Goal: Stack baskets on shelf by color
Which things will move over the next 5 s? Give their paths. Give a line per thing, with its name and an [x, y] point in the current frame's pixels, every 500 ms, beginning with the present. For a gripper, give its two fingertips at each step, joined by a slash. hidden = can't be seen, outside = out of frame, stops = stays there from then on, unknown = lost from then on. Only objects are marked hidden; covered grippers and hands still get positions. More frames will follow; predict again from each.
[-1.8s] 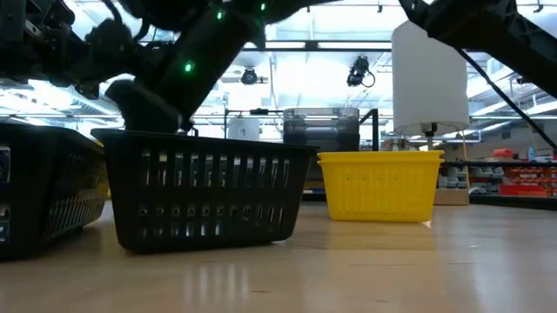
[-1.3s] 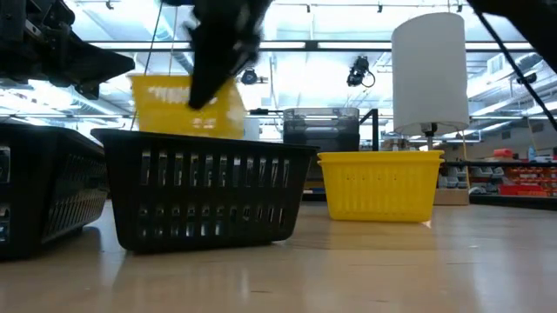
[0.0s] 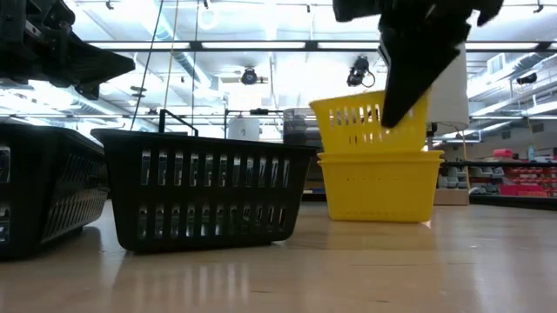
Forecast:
yellow plastic basket: [372, 130] [374, 156] [376, 176] stops
black plastic basket: [206, 190] [206, 190] [206, 190] [206, 190] [206, 190] [210, 190] [218, 191] [217, 191] [208, 190] [202, 190] [198, 190]
black plastic basket: [22, 189] [22, 189] [22, 189] [22, 189] [22, 189] [25, 189] [32, 175] [90, 137] [183, 89] [197, 115] [201, 152]
robot's right gripper: [384, 128]/[384, 128] [387, 146]/[386, 146] [265, 59]/[272, 73] [86, 24]/[114, 49] outside outside outside outside [206, 93]/[206, 93] [205, 88]/[205, 90] outside

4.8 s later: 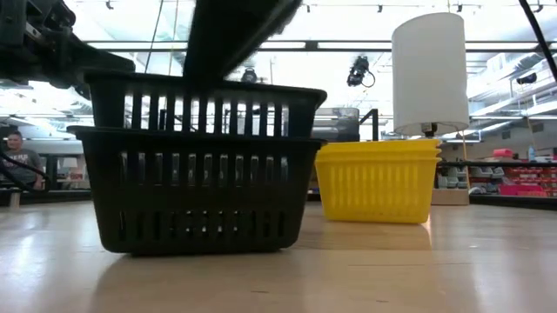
black plastic basket: [204, 134] [198, 178] stops
robot's left gripper: [135, 69]/[133, 67] [135, 69]/[133, 66] [135, 69]/[133, 67] [134, 69]/[133, 67] [135, 69]/[133, 67] [135, 69]/[133, 67] [135, 59]/[134, 56] [123, 48]/[121, 44] [22, 105]/[12, 92] outside outside
robot's right gripper: [193, 81]/[198, 89] outside outside outside outside outside outside [347, 18]/[347, 23] [378, 13]/[377, 19] stops

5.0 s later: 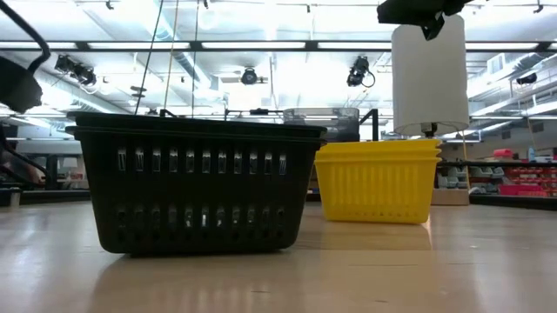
black plastic basket: [198, 190] [198, 190] [198, 190] [198, 190] [198, 190] [198, 190] [168, 191] stops
black plastic basket: [198, 178] [198, 178] [198, 178] [198, 178] [198, 178] [198, 178] [168, 177] stops
black plastic basket: hidden hidden hidden hidden [193, 20] [161, 61] [146, 102] [166, 160] stops
robot's left gripper: outside outside [54, 82]/[54, 82] [190, 53]/[190, 53] [221, 56]/[221, 56] [202, 106]/[202, 106] [196, 117]/[193, 114] [206, 104]/[194, 101] [178, 94]/[165, 94] [169, 42]/[146, 15] outside

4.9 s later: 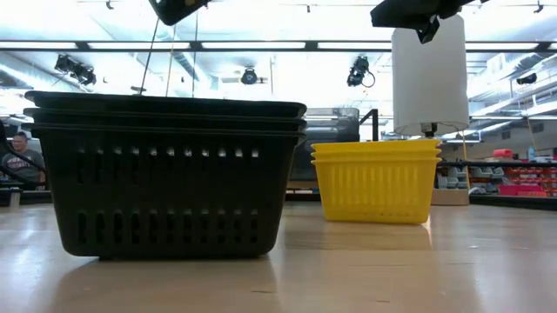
black plastic basket: [166, 191] [168, 191] [172, 189] [178, 170] [230, 137] [254, 149] [259, 156] [264, 163] stops
black plastic basket: [166, 177] [168, 177] [172, 177] [179, 162] [231, 132] [254, 146] [259, 153] [264, 159] stops
black plastic basket: [166, 160] [168, 161] [172, 164] [179, 154] [231, 127] [255, 142] [260, 149] [264, 156] stops
stack of translucent grey bins: [321, 144] [321, 144] [321, 144] [321, 144] [321, 144] [323, 144] [329, 144] [334, 144] stops
robot's left gripper: outside [240, 103]/[208, 44] [179, 185]/[161, 186] [160, 164]/[159, 164] [221, 136]/[221, 136] [248, 148]/[248, 149] [256, 156]/[256, 156] [263, 162]/[262, 163] [263, 159]/[262, 165] [290, 108]/[291, 108] [358, 40]/[362, 21]
robot's right gripper: [369, 17]/[369, 23] [372, 14]/[371, 20] [372, 14]/[371, 20] [371, 13]/[371, 19] [371, 13]/[371, 19] [371, 12]/[370, 18] [373, 6]/[371, 13] [373, 5]/[371, 12] [373, 6]/[371, 12] [372, 6]/[371, 12] [369, 11]/[368, 17]

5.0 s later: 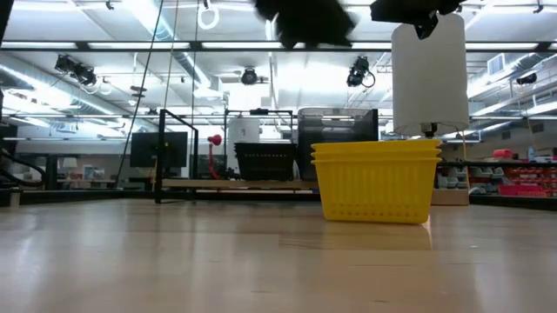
yellow plastic basket: [376, 176] [376, 176] [365, 177] [354, 178] [349, 178] [336, 170] [287, 126] [212, 105] [173, 129] [191, 135] [200, 142]
nested pair of yellow baskets: [376, 187] [376, 187] [365, 187] [354, 187] [349, 187] [337, 179] [290, 139] [215, 118] [175, 138] [192, 142] [201, 148]
robot's left gripper: [348, 50]/[351, 33] [391, 89]/[399, 79] [396, 149]/[404, 148] [389, 126]/[393, 126] [358, 150]/[363, 153] [319, 180]/[319, 182] [276, 108]/[276, 107] [169, 102]/[168, 101] [151, 128]/[150, 128] [174, 134]/[174, 135] [186, 143]/[186, 144]
robot's right gripper: [369, 11]/[369, 17] [372, 2]/[372, 9] [376, 3]/[375, 10] [377, 6]/[376, 12] [377, 5]/[376, 12] [376, 3]/[376, 10] [376, 3]/[375, 10] outside/[373, 2] outside stops

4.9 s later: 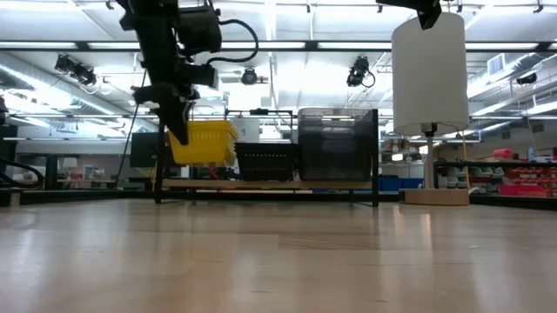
yellow plastic basket: [201, 140] [197, 150] [195, 157] [199, 157] stops
nested pair of yellow baskets: [202, 146] [197, 155] [195, 162] [199, 162] stops
robot's left gripper: [186, 141]/[185, 142] [187, 151]/[182, 154] [179, 152]/[174, 154] [176, 151]/[173, 152] [185, 149]/[183, 152] [196, 125]/[193, 128] [189, 78]/[183, 68] [162, 77]/[156, 67] [145, 82]/[138, 73] [146, 84]/[138, 76] [146, 80]/[137, 70]
robot's right gripper: outside outside outside outside outside [390, 3]/[389, 7] [419, 22]/[417, 25] [422, 39]/[422, 39] [422, 63]/[421, 63] [416, 75]/[416, 75] [415, 77]/[414, 78]

